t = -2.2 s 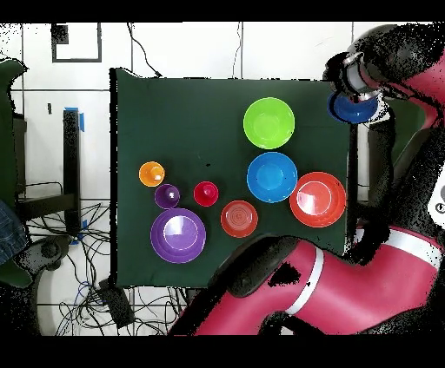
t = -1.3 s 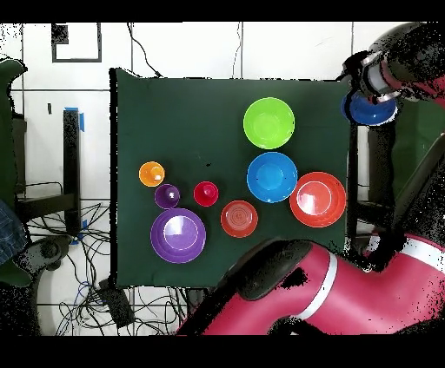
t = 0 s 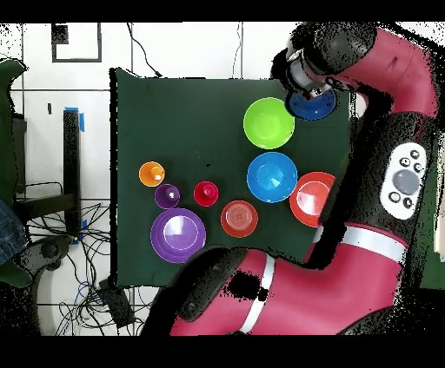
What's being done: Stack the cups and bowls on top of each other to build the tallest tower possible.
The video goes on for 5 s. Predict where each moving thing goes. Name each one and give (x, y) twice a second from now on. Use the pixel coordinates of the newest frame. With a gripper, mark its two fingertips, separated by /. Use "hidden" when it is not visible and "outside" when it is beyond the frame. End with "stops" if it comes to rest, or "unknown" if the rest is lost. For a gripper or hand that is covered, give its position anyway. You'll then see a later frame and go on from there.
small dark blue bowl: (311, 103) (285, 93) (267, 89) (269, 89) (282, 92) (274, 102) (271, 96) (266, 93) (259, 100) (262, 107) (272, 114)
robot gripper: (296, 90)/(299, 95) (269, 82)/(271, 87) (251, 78)/(254, 83) (254, 79)/(257, 84) (268, 82)/(270, 87) (261, 88)/(264, 93) (260, 81)/(263, 86) (256, 78)/(259, 83) (248, 84)/(251, 89) (253, 91)/(255, 96) (263, 98)/(266, 103)

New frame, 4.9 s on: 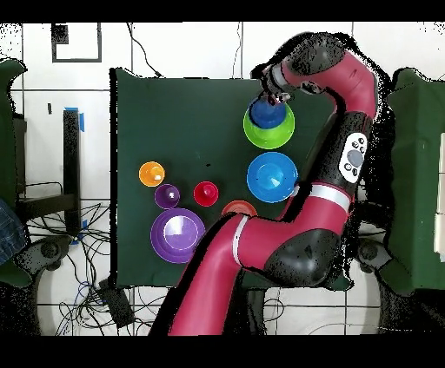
small dark blue bowl: (268, 112) (281, 117) (279, 115) (272, 113) (267, 111) (266, 110) (264, 108) (265, 107) (266, 110) (266, 111) (266, 116)
robot gripper: (260, 97)/(263, 101) (273, 101)/(275, 106) (269, 101)/(272, 106) (263, 97)/(266, 102) (259, 95)/(262, 100) (257, 94)/(260, 99) (254, 92)/(257, 97) (253, 87)/(259, 95) (248, 78)/(264, 96) stops

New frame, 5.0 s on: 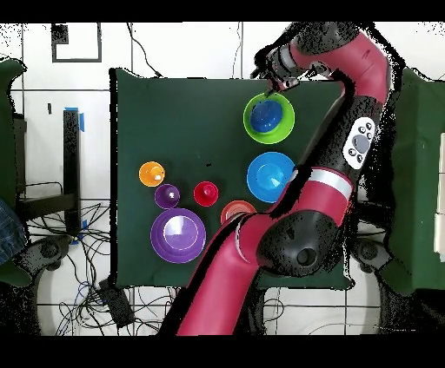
robot gripper: (251, 76)/(266, 94) (267, 54)/(274, 75) (276, 40)/(281, 63) (273, 41)/(278, 64) (268, 52)/(275, 73) (260, 64)/(270, 82) (244, 80)/(257, 97) (232, 91)/(247, 107) (241, 106)/(257, 122) (244, 121)/(259, 138) (234, 130)/(249, 146)

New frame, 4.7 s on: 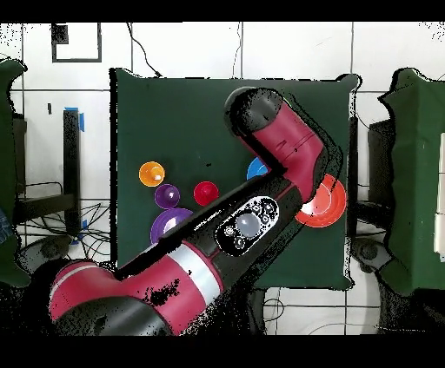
robot gripper: (242, 126)/(257, 143) (229, 133)/(244, 149) (225, 139)/(240, 155) (221, 145)/(236, 161) (221, 148)/(236, 164) (227, 152)/(241, 169) (234, 158)/(247, 176) (237, 160)/(249, 178) (237, 160)/(250, 179) (238, 162)/(249, 181) (237, 166)/(248, 185)

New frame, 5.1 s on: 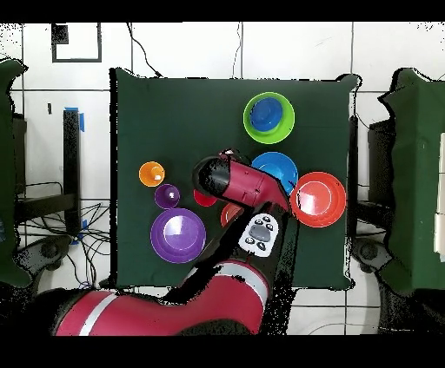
large light blue bowl: (272, 177) (272, 177) (276, 177) (276, 178) (274, 181) (280, 190) (283, 194) (284, 197) (297, 192) (303, 185) (304, 175)
large red bowl: (318, 199) (318, 199) (321, 200) (322, 201) (322, 201) (329, 202) (331, 202) stops
robot gripper: (237, 167)/(248, 186) (243, 174)/(251, 194) (253, 180)/(259, 199) (257, 186)/(262, 200) (257, 192)/(260, 199) (262, 197)/(264, 203) (264, 198)/(266, 203) (268, 197)/(270, 203) (282, 188)/(284, 194) (291, 177)/(294, 182) (295, 165)/(298, 169)

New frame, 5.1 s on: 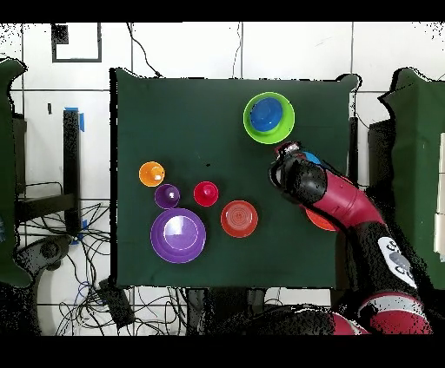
large light blue bowl: (304, 173) (308, 164) (307, 148) (300, 131) (285, 113) (279, 105) (268, 110) (255, 101) (248, 97) (246, 101) (244, 113)
robot gripper: (296, 162)/(299, 167) (301, 151)/(305, 154) (303, 132)/(307, 135) (297, 114)/(300, 117) (284, 94)/(288, 98) (279, 85)/(282, 89) (269, 91)/(273, 94) (256, 83)/(259, 86) (248, 78)/(252, 81) (247, 82)/(250, 85) (248, 94)/(251, 97)

